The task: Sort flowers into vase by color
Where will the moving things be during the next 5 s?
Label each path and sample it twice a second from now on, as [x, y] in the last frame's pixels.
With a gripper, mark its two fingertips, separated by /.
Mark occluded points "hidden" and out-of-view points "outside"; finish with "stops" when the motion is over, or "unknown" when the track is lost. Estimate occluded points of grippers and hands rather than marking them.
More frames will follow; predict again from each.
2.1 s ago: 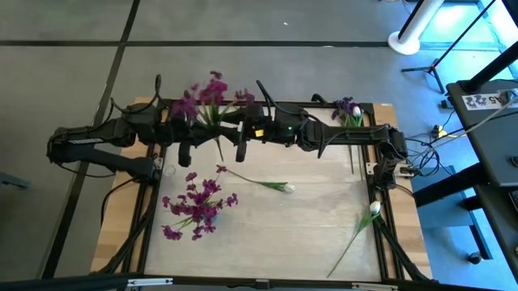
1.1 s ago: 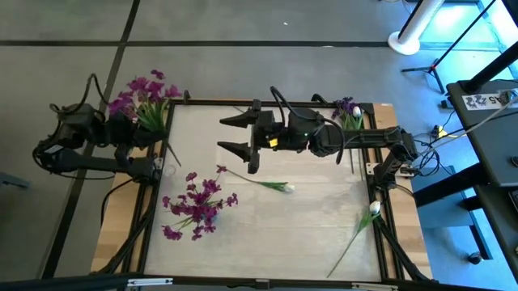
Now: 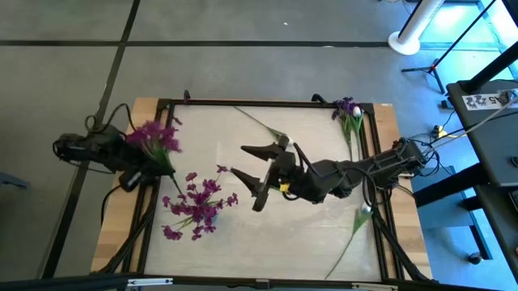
magenta flower bunch: [159, 150] [161, 163] [165, 176] [179, 188] [192, 199] [195, 198] [197, 194] [192, 196] stops
robot's left gripper: [174, 174]/[173, 174] [177, 191]/[177, 191] [185, 195]/[185, 196] [195, 204]/[194, 204] [203, 212]/[202, 212] [206, 205]/[205, 206] [206, 200]/[203, 209] [202, 203]/[197, 213] [197, 201]/[191, 212] [190, 198]/[185, 208] [184, 199]/[181, 208]
robot's right gripper: [230, 167]/[241, 147] [231, 165]/[242, 145] [232, 161]/[244, 142] [231, 155]/[244, 136] [231, 153]/[243, 135] [231, 155]/[243, 137] [237, 152]/[251, 140] [240, 147]/[254, 139] [243, 149]/[257, 141] [246, 155]/[259, 148] [267, 142]/[282, 140]

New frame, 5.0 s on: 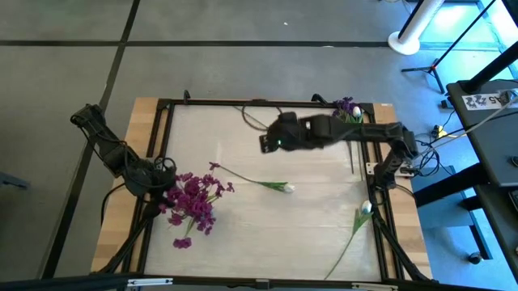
purple iris bunch: [346, 127] [346, 127] [346, 128] [338, 131] [327, 135] [319, 139] [316, 142] [293, 131] [258, 117] [242, 123] [248, 130]
robot's left gripper: [184, 199]/[181, 208] [178, 203]/[177, 210] [182, 198]/[184, 203] [186, 193]/[188, 197] [189, 185]/[192, 190] [189, 186]/[191, 191] [176, 162]/[175, 168] [175, 134]/[176, 141] [175, 135]/[175, 144] [177, 152]/[176, 159] [195, 148]/[193, 160]
robot's right gripper: [267, 142]/[282, 140] [319, 127]/[331, 124] [342, 130]/[354, 129] [341, 128]/[348, 128] [323, 131]/[325, 131] [314, 135]/[321, 134] [312, 144]/[321, 143] [306, 146]/[307, 146] [253, 121]/[253, 121] [239, 138]/[239, 137] [232, 152]/[232, 152]

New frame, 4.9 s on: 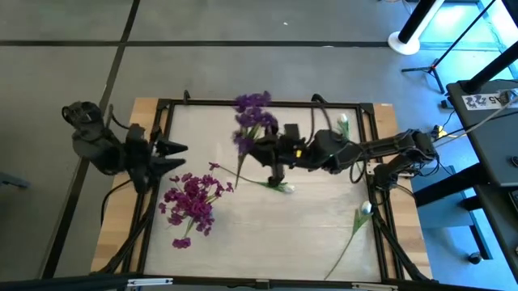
purple iris bunch: [251, 131] [239, 127] [230, 119] [231, 100] [227, 110] [225, 116] [192, 114] [159, 113] [155, 125] [165, 148] [166, 161]
robot's left gripper: [188, 149]/[186, 161] [205, 150]/[203, 163] [208, 128]/[209, 141] [212, 112]/[212, 123] [224, 130]/[223, 144] [238, 134]/[238, 147] [238, 141]/[238, 142] [185, 143]/[185, 143] [178, 152]/[178, 152] [185, 174]/[185, 174] [187, 187]/[187, 187]
robot's right gripper: [239, 145]/[239, 144] [224, 154]/[224, 154] [223, 130]/[223, 130] [224, 113]/[224, 113] [223, 124]/[224, 124] [223, 128]/[223, 128] [222, 135]/[224, 127] [242, 138]/[245, 118] [248, 147]/[256, 128] [252, 144]/[262, 128] [253, 140]/[263, 125]

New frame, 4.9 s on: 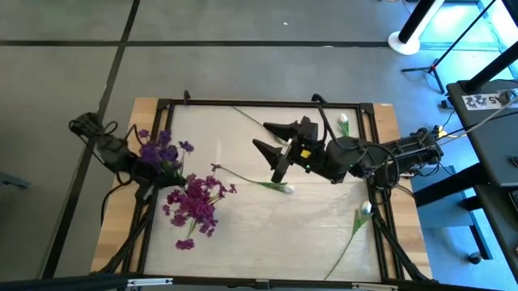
magenta flower bunch: [193, 199] [189, 212] [186, 212] [188, 213] [192, 208] [197, 203] [201, 201] [205, 201] [208, 200] [211, 199] [215, 198]
magenta flower bunch: [201, 209] [198, 218] [195, 220] [195, 221] [199, 216] [204, 212] [208, 210] [212, 211] [215, 209] [218, 208] [222, 206]
purple iris bunch: [165, 159] [171, 167] [163, 179] [163, 181] [164, 183] [165, 185] [168, 188] [171, 192] [174, 194] [176, 197] [180, 200]
robot's left gripper: [186, 184]/[186, 184] [188, 192]/[188, 192] [184, 196]/[184, 196] [186, 198]/[186, 198] [191, 203]/[191, 203] [189, 200]/[188, 200] [191, 201]/[191, 201] [196, 206]/[196, 206] [197, 207]/[197, 207] [199, 208]/[199, 208] [204, 207]/[204, 207]
robot's right gripper: [253, 140]/[263, 125] [253, 139]/[264, 124] [253, 135]/[264, 121] [251, 131]/[262, 117] [250, 128]/[262, 115] [250, 127]/[261, 114] [250, 128]/[261, 114] [250, 125]/[261, 112] [248, 119]/[259, 106] [251, 148]/[259, 131] [256, 208]/[258, 191]

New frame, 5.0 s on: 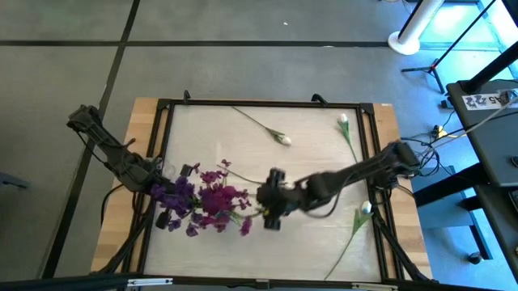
magenta flower bunch: [215, 198] [214, 194] [213, 196] [211, 197] [209, 198] [209, 198] [208, 198] [206, 198] [203, 196] stops
purple iris bunch: [180, 200] [184, 190] [184, 187] [182, 190] [180, 193] [179, 194] [176, 193] [174, 191] [175, 189] [170, 190] [172, 194]
robot's left gripper: [204, 207]/[204, 207] [205, 203]/[205, 204] [206, 201]/[206, 202] [205, 202]/[205, 202] [202, 207]/[201, 208] [206, 209]/[205, 210] [206, 209]/[206, 209] [204, 206]/[202, 211] [200, 205]/[197, 214] [195, 203]/[192, 209] [196, 209]/[196, 210]
robot's right gripper: [256, 208]/[258, 191] [240, 217]/[244, 197] [251, 198]/[254, 178] [237, 227]/[240, 207] [220, 226]/[224, 208] [215, 222]/[219, 204] stops

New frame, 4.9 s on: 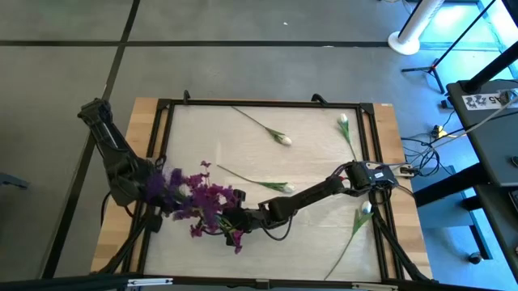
magenta flower bunch: [217, 211] [217, 212] [214, 212] [209, 209] [205, 208] stops
purple iris bunch: [169, 192] [183, 200] [185, 204] [181, 204] [178, 199] stops
white tulip: [261, 182] [261, 182] [261, 182] [261, 182] [261, 182] [261, 182] [261, 182] [261, 182] [261, 180] [261, 164] [239, 124]
robot's left gripper: [196, 207]/[195, 208] [200, 215]/[200, 215] [203, 218]/[203, 218] [199, 212]/[195, 221] [188, 202]/[185, 212] [180, 186]/[176, 195] [179, 156]/[179, 164] [176, 148]/[179, 154] [165, 148]/[170, 152] [171, 147]/[175, 150] [176, 141]/[177, 149]
robot's right gripper: [216, 225]/[219, 207] [215, 221]/[219, 203] [216, 221]/[219, 203] [221, 220]/[223, 201] [222, 215]/[225, 195] [236, 202]/[238, 182] [256, 190]/[260, 169] [276, 193]/[277, 180] [273, 188]/[274, 180] [272, 167]/[272, 166] [250, 111]/[250, 111]

